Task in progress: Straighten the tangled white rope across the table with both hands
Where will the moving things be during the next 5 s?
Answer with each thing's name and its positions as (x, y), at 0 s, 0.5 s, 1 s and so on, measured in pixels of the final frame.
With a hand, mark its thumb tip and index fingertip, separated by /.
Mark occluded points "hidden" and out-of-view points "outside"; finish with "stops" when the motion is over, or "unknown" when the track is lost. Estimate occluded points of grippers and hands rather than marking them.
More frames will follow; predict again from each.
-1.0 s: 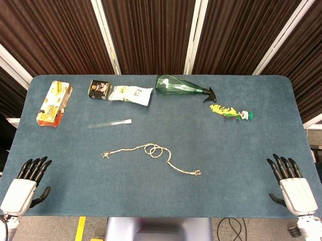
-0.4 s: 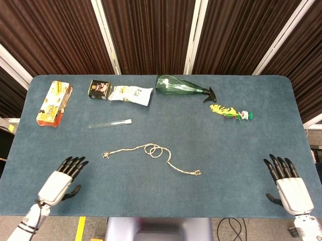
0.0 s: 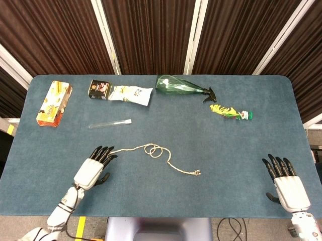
left robot hand: (109, 173)/(117, 156) (113, 160)/(117, 150) (111, 155)/(112, 150) (109, 155)/(110, 150) (107, 154)/(109, 150) (103, 153)/(105, 150) (98, 154)/(99, 150) (94, 153)/(96, 150) (94, 153)/(95, 149) (93, 152)/(95, 149) (87, 151)/(89, 147)
right robot hand: (267, 193)/(263, 159) (267, 192)/(264, 158) (267, 192)/(264, 158) (267, 192)/(264, 158) (266, 192)/(262, 158) (256, 190)/(251, 161) (224, 183)/(220, 170) (201, 176)/(198, 170) (196, 174)/(194, 169) (194, 174)/(192, 170) (212, 164)/(210, 160)

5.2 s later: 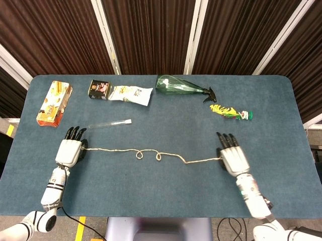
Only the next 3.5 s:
white rope: (152, 154) (163, 155) (168, 152) (169, 158) stops
left robot hand: (84, 150)/(86, 147) (76, 151)/(77, 147) (71, 151)/(72, 148) (76, 153)/(77, 150) (78, 155)/(80, 151) (78, 157)/(80, 147) (66, 165)/(66, 140) (51, 187)/(52, 161)
right robot hand: (221, 160)/(219, 156) (251, 156)/(249, 152) (263, 157)/(262, 153) (262, 161)/(261, 157) (260, 162)/(258, 156) (262, 163)/(259, 143) (268, 169)/(266, 143) (275, 182)/(275, 155)

